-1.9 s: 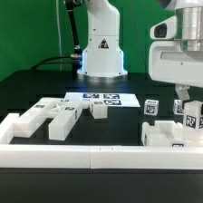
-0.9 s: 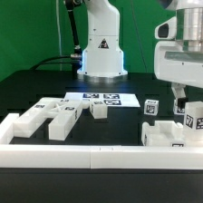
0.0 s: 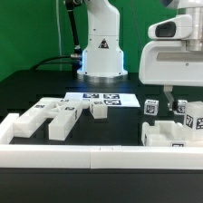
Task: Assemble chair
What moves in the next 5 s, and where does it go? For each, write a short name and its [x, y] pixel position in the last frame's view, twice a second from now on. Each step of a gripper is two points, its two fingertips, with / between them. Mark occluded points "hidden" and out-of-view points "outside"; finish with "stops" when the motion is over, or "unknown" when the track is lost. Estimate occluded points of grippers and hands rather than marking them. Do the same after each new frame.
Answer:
gripper: [179, 110]/outside [180, 111]/outside [189, 111]/outside [189, 111]/outside [191, 110]/outside [194, 110]/outside [190, 108]/outside [182, 109]/outside [181, 110]/outside [179, 112]/outside [181, 113]/outside

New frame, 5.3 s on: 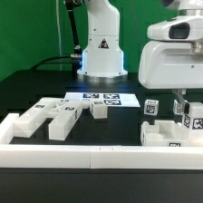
white chair leg: [193, 122] [194, 122] [194, 122] [194, 122] [194, 122] [194, 122] [194, 122] [193, 122] [193, 122] [186, 122] [182, 123]
white chair seat: [172, 136] [171, 136] [172, 136] [173, 136] [172, 136] [172, 136] [172, 136] [172, 136] [172, 136] [165, 134] [161, 134]
gripper: [187, 112]/outside [188, 112]/outside [190, 111]/outside [194, 110]/outside [187, 107]/outside [181, 109]/outside [179, 111]/outside [178, 112]/outside [187, 111]/[201, 111] [183, 110]/[201, 112] [176, 109]/[193, 112]

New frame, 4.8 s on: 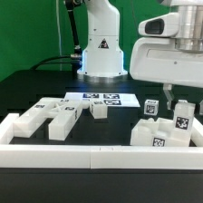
gripper: [177, 109]/[195, 112] [167, 106]/outside [166, 88]/outside [163, 89]/[201, 91] [146, 85]/[184, 86] [124, 89]/[156, 87] [105, 90]/[137, 88] [95, 93]/[126, 91] [91, 97]/[120, 95] [91, 98]/[120, 95] [87, 95]/[116, 94]

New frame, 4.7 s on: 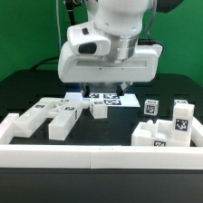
white chair leg: [98, 108] [98, 108] [98, 108] [98, 108] [98, 108] [98, 108] [98, 108] [99, 105] [106, 88] [110, 77] [110, 77]
gripper: [88, 96]/[117, 95] [87, 96]/[115, 94] [86, 99]/[114, 98] [86, 103]/[114, 102] [89, 106]/[115, 104] [87, 110]/[114, 109] [88, 111]/[110, 110] [93, 111]/[105, 110] [100, 100]/[112, 100] [104, 72]/[118, 72] [105, 75]/[118, 75]

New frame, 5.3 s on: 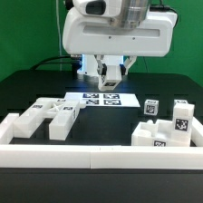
white chair leg: [110, 78] [113, 84] [133, 86] [134, 89] [144, 96] [145, 98] [149, 97] [146, 99] [147, 101] [147, 102] [148, 106]
gripper: [105, 74]/[119, 74] [105, 77]/[119, 77] [128, 76]/[143, 77] [130, 78]/[145, 79] [138, 82]/[154, 83] [134, 84]/[150, 85] [141, 83]/[157, 84] [137, 84]/[154, 85] [140, 86]/[156, 87] [141, 87]/[157, 88] [141, 92]/[157, 92]

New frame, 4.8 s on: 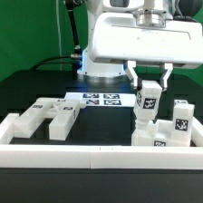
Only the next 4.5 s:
white chair leg: [147, 103] [148, 110] [148, 114] [147, 116] [146, 117] [144, 119] [143, 120] stops
gripper: [141, 89]/[157, 90] [142, 96]/[158, 96] [142, 101]/[158, 101] [141, 102]/[156, 103] [139, 102]/[155, 104] [139, 103]/[155, 105] [129, 103]/[165, 106] [123, 92]/[160, 96] [126, 95]/[162, 96] [133, 99]/[169, 96]

